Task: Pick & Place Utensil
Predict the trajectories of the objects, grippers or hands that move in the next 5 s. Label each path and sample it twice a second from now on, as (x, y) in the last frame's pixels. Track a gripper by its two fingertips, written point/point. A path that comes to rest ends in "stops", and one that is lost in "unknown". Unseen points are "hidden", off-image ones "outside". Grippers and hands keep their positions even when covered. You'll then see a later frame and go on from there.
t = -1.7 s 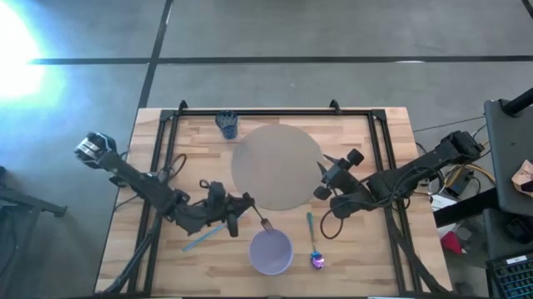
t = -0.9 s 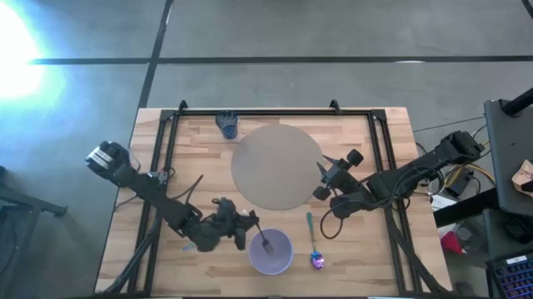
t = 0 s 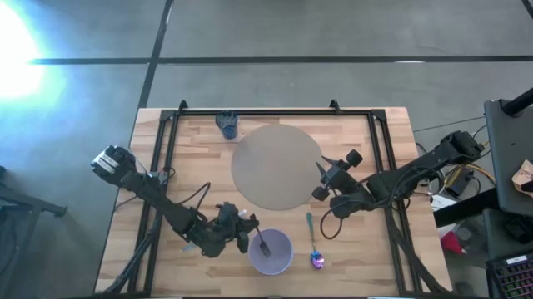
robot's left gripper: (258, 223)/(258, 223) (257, 223)/(258, 223) (258, 224)/(258, 224) (257, 224)/(257, 224) (255, 223)/(257, 225) (254, 222)/(257, 226) (251, 221)/(255, 229) (246, 219)/(250, 227) (243, 220)/(247, 228) (238, 207)/(240, 217) (234, 200)/(236, 211)
robot's right gripper: (317, 162)/(321, 157) (317, 162)/(321, 157) (317, 162)/(321, 157) (316, 162)/(321, 157) (316, 162)/(320, 157) (316, 162)/(320, 157) (316, 162)/(320, 157) (316, 162)/(320, 157) (316, 162)/(320, 158) (306, 180)/(309, 174) (301, 204)/(303, 199)

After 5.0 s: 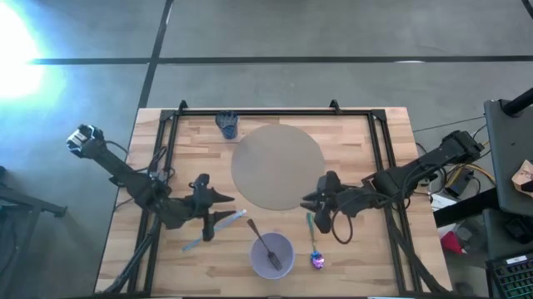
robot's right gripper: (301, 204)/(303, 199) (296, 231)/(298, 227) (310, 229)/(313, 225) (313, 238)/(316, 233) (325, 237)/(329, 232) (317, 241)/(322, 237) (312, 244)/(317, 239) (311, 241)/(316, 237) (312, 241)/(316, 237) (314, 238)/(317, 235) (315, 234)/(316, 234)

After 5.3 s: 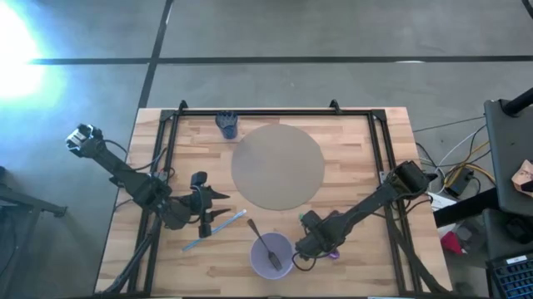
iridescent spoon: (319, 237) (319, 229) (317, 221) (309, 209) (298, 205) (292, 200) (288, 196) (285, 191) stops
robot's left gripper: (229, 197)/(230, 209) (229, 198)/(230, 209) (230, 198)/(232, 209) (234, 193)/(236, 203) (247, 195)/(250, 206) (262, 191)/(265, 202) (268, 184)/(271, 195) (267, 175)/(270, 186) (269, 171)/(271, 179) (270, 175)/(270, 175) (270, 175)/(270, 176)
robot's right gripper: (316, 232)/(316, 232) (316, 228)/(316, 228) (314, 219)/(314, 219) (305, 208)/(305, 208) (291, 201)/(291, 201) (286, 193)/(286, 193) (283, 190)/(283, 189) (279, 184)/(280, 184) (278, 179)/(278, 179) stops

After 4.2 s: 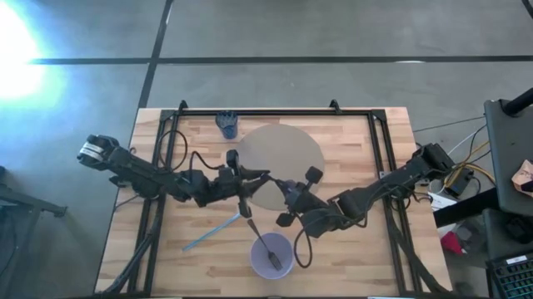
iridescent spoon: (284, 188) (284, 188) (283, 188) (283, 188) (279, 190) (271, 196) (269, 203) (270, 212) (272, 224) (273, 230) (274, 233)
robot's left gripper: (270, 173)/(271, 177) (270, 175)/(270, 176) (269, 176)/(269, 176) (269, 175)/(269, 175) (269, 177)/(269, 177) (263, 177)/(263, 177) (265, 186)/(265, 186) (268, 189)/(268, 189) (274, 201)/(274, 201) (278, 208)/(278, 208) (278, 211)/(278, 211)
robot's right gripper: (278, 180)/(278, 179) (278, 179)/(278, 179) (277, 181)/(277, 180) (278, 180)/(278, 180) (274, 183)/(278, 176) (292, 179)/(297, 168) (309, 173)/(313, 164) stops

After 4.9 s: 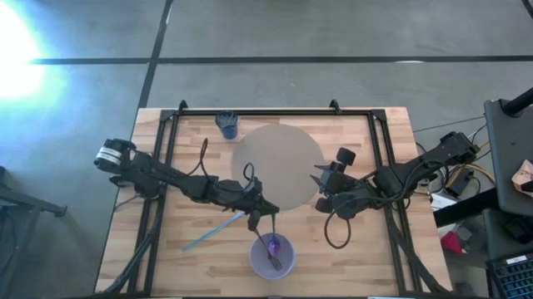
robot's left gripper: (278, 210)/(278, 210) (280, 212)/(280, 212) (279, 213)/(279, 213) (278, 213)/(278, 213) (277, 211)/(278, 214) (275, 209)/(276, 215) (273, 205)/(275, 211) (264, 195)/(265, 203) (248, 186)/(247, 195) (227, 170)/(229, 179) (218, 191)/(221, 198)

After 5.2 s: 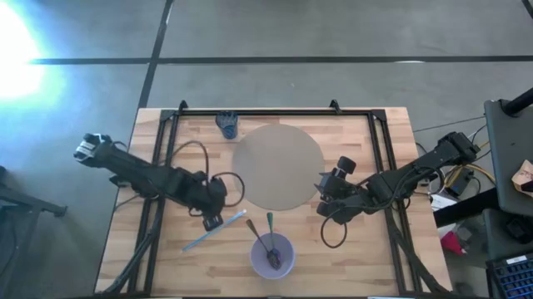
blue straw: (214, 231) (214, 231) (214, 231) (214, 231) (214, 231) (214, 231) (214, 231) (214, 230) (214, 230) (213, 227) (209, 216)
robot's left gripper: (216, 201)/(219, 209) (216, 216)/(220, 224) (214, 220)/(218, 227) (214, 224)/(218, 230) (219, 230)/(222, 236) (213, 225)/(216, 230) (214, 226)/(217, 231) (212, 229)/(215, 234) (209, 228)/(210, 230) (210, 228)/(210, 228) (210, 209)/(210, 209)

